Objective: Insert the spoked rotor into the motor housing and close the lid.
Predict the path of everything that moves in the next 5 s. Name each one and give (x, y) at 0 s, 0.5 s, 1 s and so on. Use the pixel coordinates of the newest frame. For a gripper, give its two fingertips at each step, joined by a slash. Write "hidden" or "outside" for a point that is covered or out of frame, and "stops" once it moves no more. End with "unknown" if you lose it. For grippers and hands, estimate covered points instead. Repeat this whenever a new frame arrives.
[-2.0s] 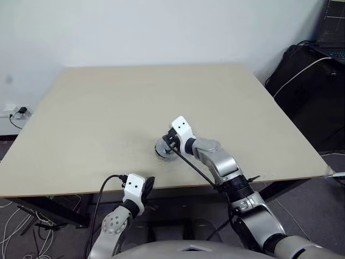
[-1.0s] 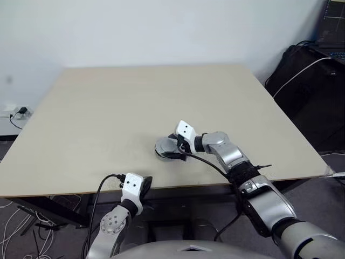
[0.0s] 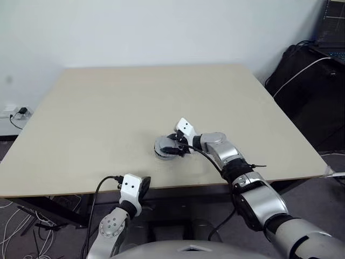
left gripper: (150, 176)/(144, 190) (151, 174)/(145, 188) (151, 174)/(145, 188) (151, 174)/(146, 188) (147, 161)/(142, 176) (141, 142)/(138, 157) (160, 140)/(157, 153) (161, 146)/(160, 155) (163, 146)/(161, 156) (164, 148)/(162, 158) (164, 149)/(162, 159)
right gripper: (160, 149)/(167, 137) (160, 151)/(167, 138) (160, 150)/(167, 138) (160, 149)/(168, 137) (160, 150)/(168, 137) (160, 150)/(168, 138) (161, 151)/(169, 138) (161, 151)/(169, 138) (167, 153)/(176, 138) (179, 146)/(193, 139) (174, 144)/(183, 148)

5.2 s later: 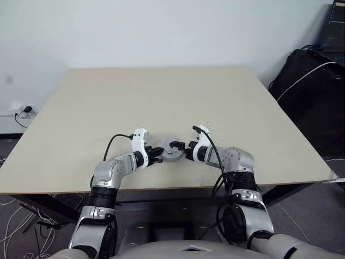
grey round lid: (171, 147) (168, 149) (167, 149) (168, 148) (169, 145) (170, 144) (170, 138) (168, 126) (163, 134) (157, 148) (154, 152)
grey round motor housing: (171, 150) (169, 151) (167, 151) (168, 151) (169, 148) (170, 147) (170, 140) (168, 128) (163, 136) (157, 150) (154, 155)
left gripper: (164, 149)/(162, 159) (161, 149)/(160, 159) (159, 149)/(158, 159) (158, 148)/(157, 159) (158, 148)/(157, 159) (155, 146)/(155, 159) (151, 144)/(152, 158) (150, 149)/(150, 157) (146, 144)/(146, 158) (149, 144)/(149, 157) (152, 146)/(151, 156)
right gripper: (170, 144)/(176, 152) (168, 145)/(176, 155) (167, 146)/(175, 157) (165, 146)/(175, 158) (169, 150)/(172, 155) (170, 149)/(173, 155) (171, 144)/(174, 149) (170, 133)/(173, 139) (167, 141)/(170, 148) (161, 155)/(166, 161) (160, 159)/(164, 165)

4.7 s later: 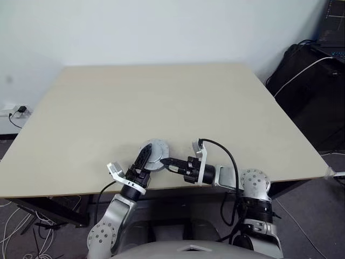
grey round lid: (155, 153) (154, 152) (150, 149) (133, 131) (133, 121) (134, 127) (132, 133) (135, 133) stops
grey round motor housing: (155, 155) (154, 155) (150, 152) (133, 132) (133, 123) (134, 129) (132, 135) (135, 135) stops
left gripper: (151, 144)/(150, 157) (152, 148)/(151, 156) (148, 145)/(148, 152) (132, 126)/(132, 133) (132, 115)/(132, 124) (134, 123)/(134, 132) (135, 143)/(133, 150) (114, 155)/(132, 155) (109, 156)/(133, 155) stops
right gripper: (160, 160)/(164, 166) (160, 158)/(165, 164) (162, 154)/(170, 159) (168, 158)/(181, 149) (173, 158)/(189, 144) (173, 158)/(190, 145) (173, 163)/(188, 150) (186, 153)/(205, 147) (200, 151)/(221, 148) stops

